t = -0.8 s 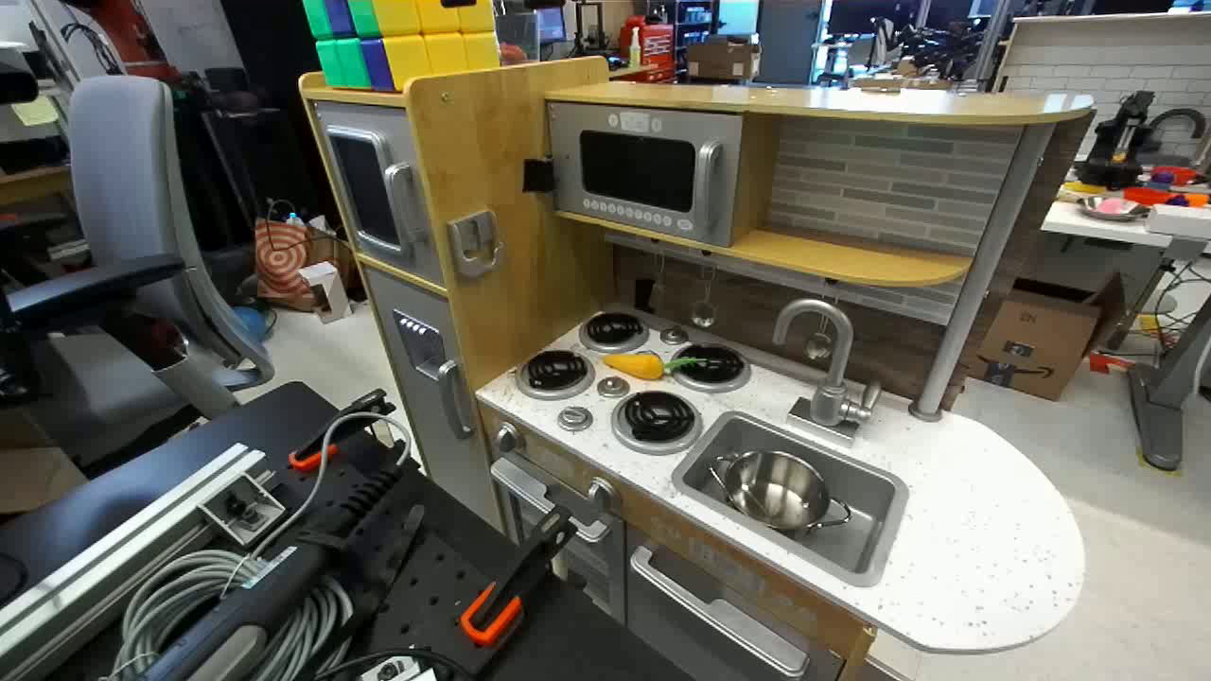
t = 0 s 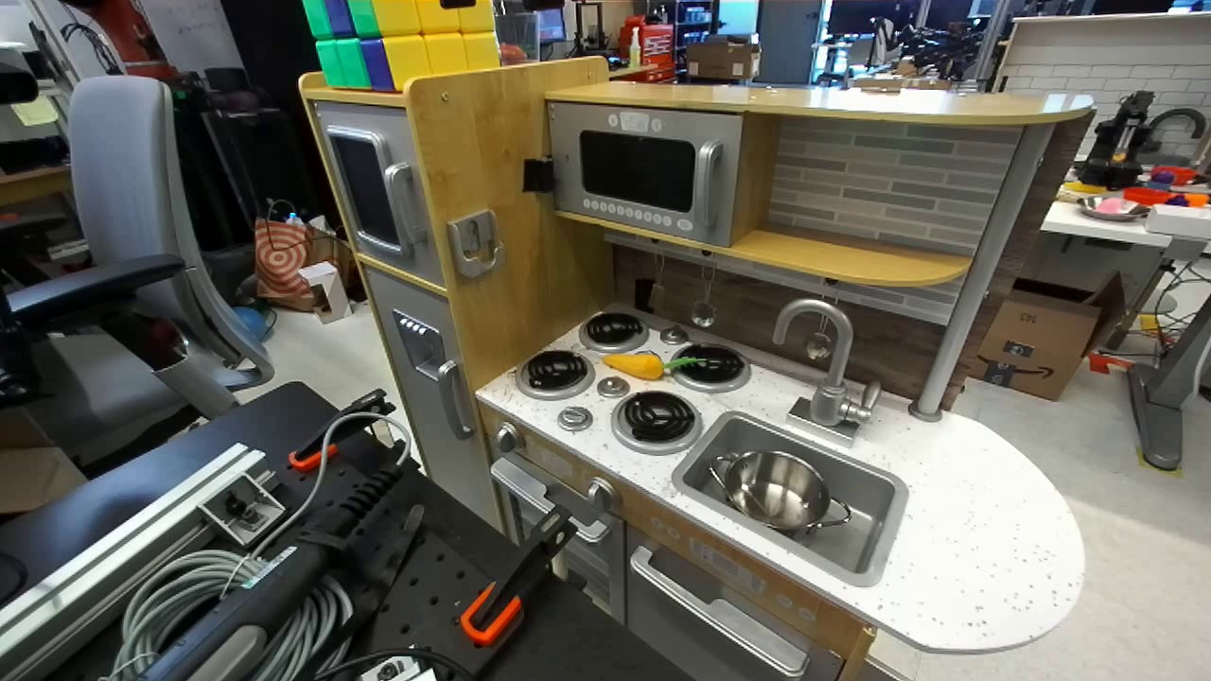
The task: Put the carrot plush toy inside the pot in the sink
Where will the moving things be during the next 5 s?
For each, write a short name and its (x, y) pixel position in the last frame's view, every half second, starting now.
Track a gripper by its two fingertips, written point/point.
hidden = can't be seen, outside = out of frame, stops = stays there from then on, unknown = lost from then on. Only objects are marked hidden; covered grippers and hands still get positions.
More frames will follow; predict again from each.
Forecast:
orange carrot plush toy: (645, 365) (645, 365) (645, 365) (645, 365) (645, 365) (645, 365) (645, 365) (645, 365) (654, 365) (707, 376) (772, 438)
gripper: (545, 8)/(465, 8) (579, 182)/(539, 152) (599, 333)/(587, 288) (614, 353)/(604, 309) (602, 360)/(614, 312) (602, 380)/(625, 338) (620, 379)/(641, 340) (635, 380)/(655, 342) (648, 373)/(659, 352) (691, 369)/(694, 364) (776, 452)/(781, 447)

